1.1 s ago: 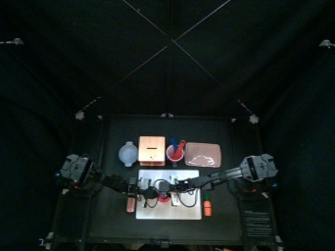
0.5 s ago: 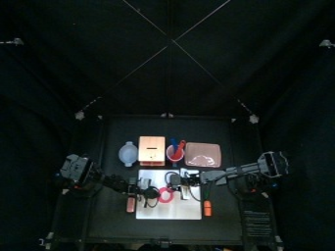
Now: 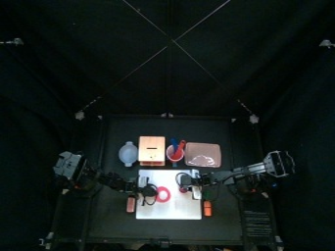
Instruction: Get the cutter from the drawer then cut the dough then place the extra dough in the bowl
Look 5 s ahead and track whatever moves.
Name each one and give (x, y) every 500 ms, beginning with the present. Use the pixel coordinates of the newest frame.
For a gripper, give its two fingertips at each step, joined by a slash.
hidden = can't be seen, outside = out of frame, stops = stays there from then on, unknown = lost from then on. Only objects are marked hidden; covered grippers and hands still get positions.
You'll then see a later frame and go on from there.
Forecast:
pink dough ring: (163, 194) (163, 194) (162, 194) (162, 194) (162, 194) (163, 194) (158, 183) (143, 165) (129, 150) stops
left gripper: (158, 194)/(158, 192) (157, 196)/(158, 190) (157, 197)/(158, 189) (158, 198)/(159, 190) (158, 196)/(159, 192) (159, 194)/(159, 192) (154, 181)/(154, 179) (140, 163)/(139, 161) (126, 150)/(125, 147) stops

